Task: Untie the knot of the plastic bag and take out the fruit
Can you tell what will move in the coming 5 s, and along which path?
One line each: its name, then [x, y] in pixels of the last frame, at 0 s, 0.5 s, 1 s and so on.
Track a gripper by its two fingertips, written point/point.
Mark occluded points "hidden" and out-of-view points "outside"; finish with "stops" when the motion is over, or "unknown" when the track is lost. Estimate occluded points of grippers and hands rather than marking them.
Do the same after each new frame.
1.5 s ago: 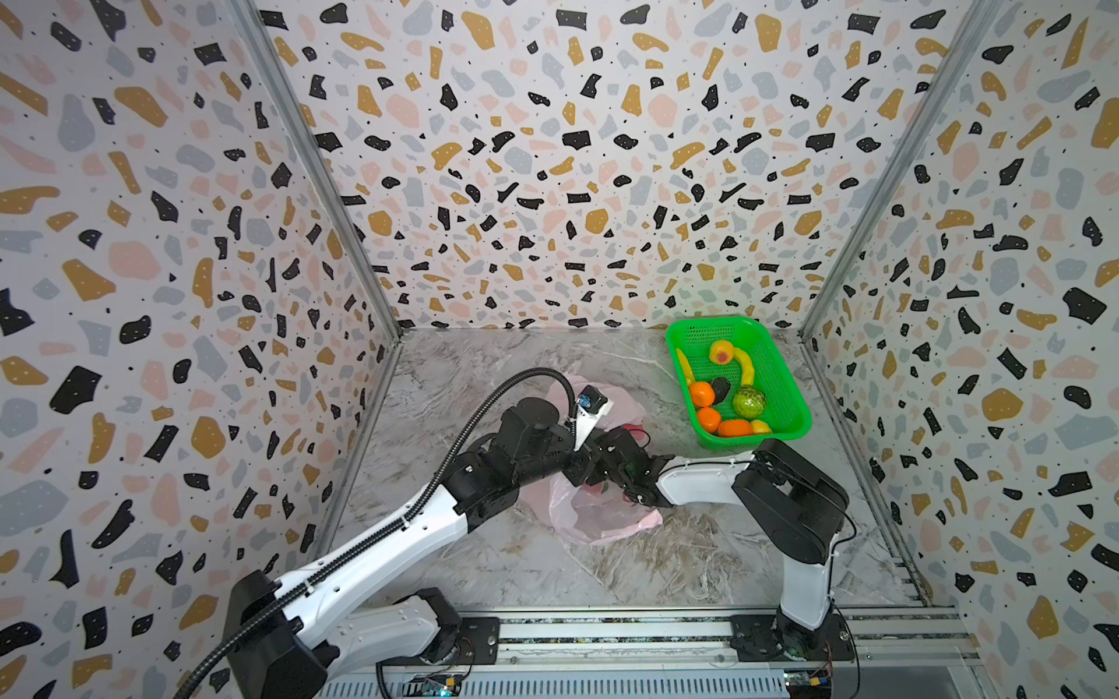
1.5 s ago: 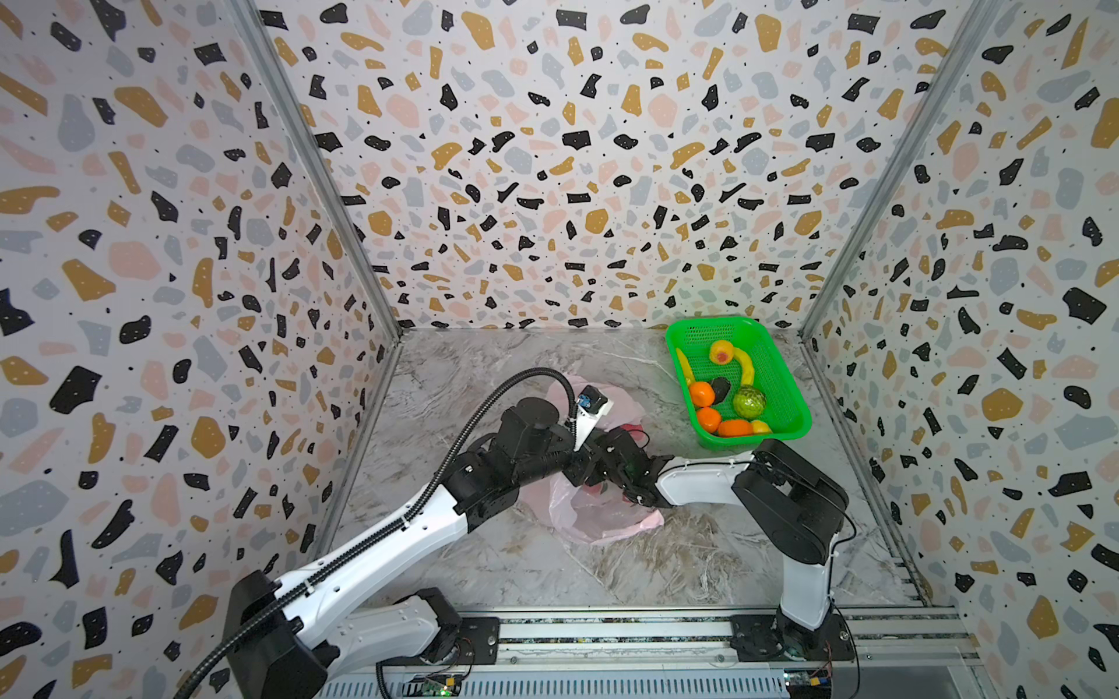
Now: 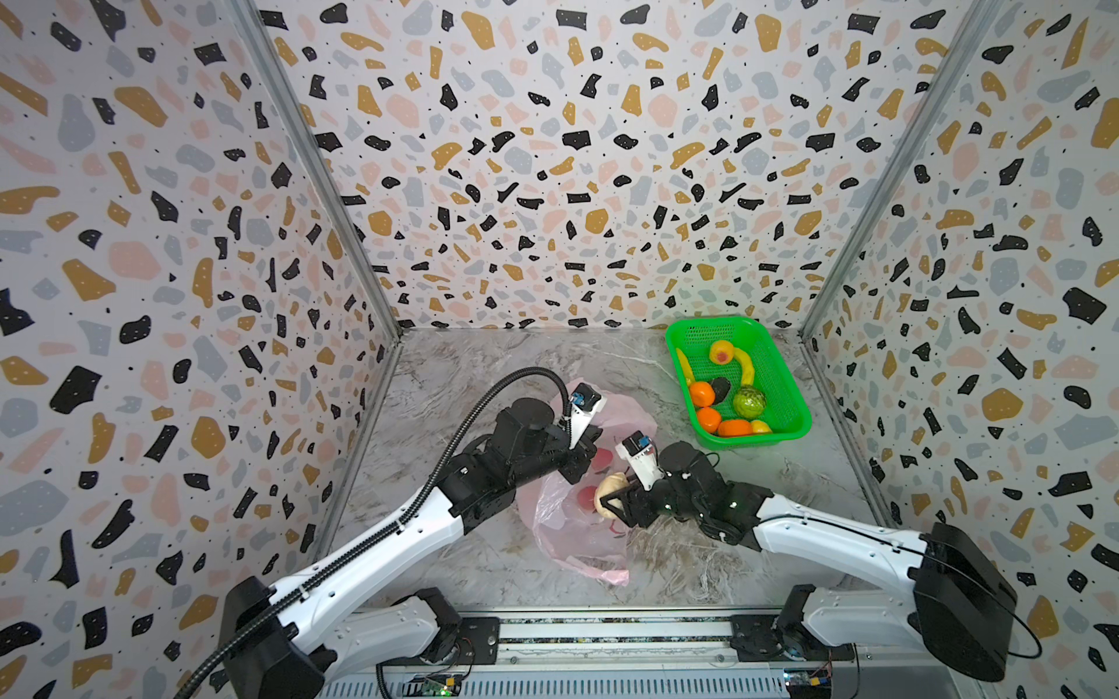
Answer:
pink plastic bag: [586, 486] [587, 486] [589, 486] [589, 486] [588, 486] [579, 458] [575, 440] stops
pale beige fruit: [610, 495] [657, 445] [704, 395] [728, 375] [737, 379] hidden [740, 379] stops
robot's left gripper: [600, 431]/[601, 432] [600, 432]/[601, 433] [603, 435]/[604, 436] [602, 437]/[603, 438] [594, 431]/[595, 431] [582, 388]/[583, 389] [559, 356]/[602, 378] [466, 360]/[521, 367] [413, 434]/[463, 427] [424, 435]/[472, 429] [425, 444]/[472, 436]
robot's right gripper: [603, 500]/[622, 484] [653, 455]/[674, 446] [703, 386]/[728, 388] [724, 366]/[753, 374] [727, 353]/[762, 362] [716, 370]/[752, 376] [717, 376]/[756, 382] [723, 394]/[766, 394] [726, 422]/[768, 421] stops

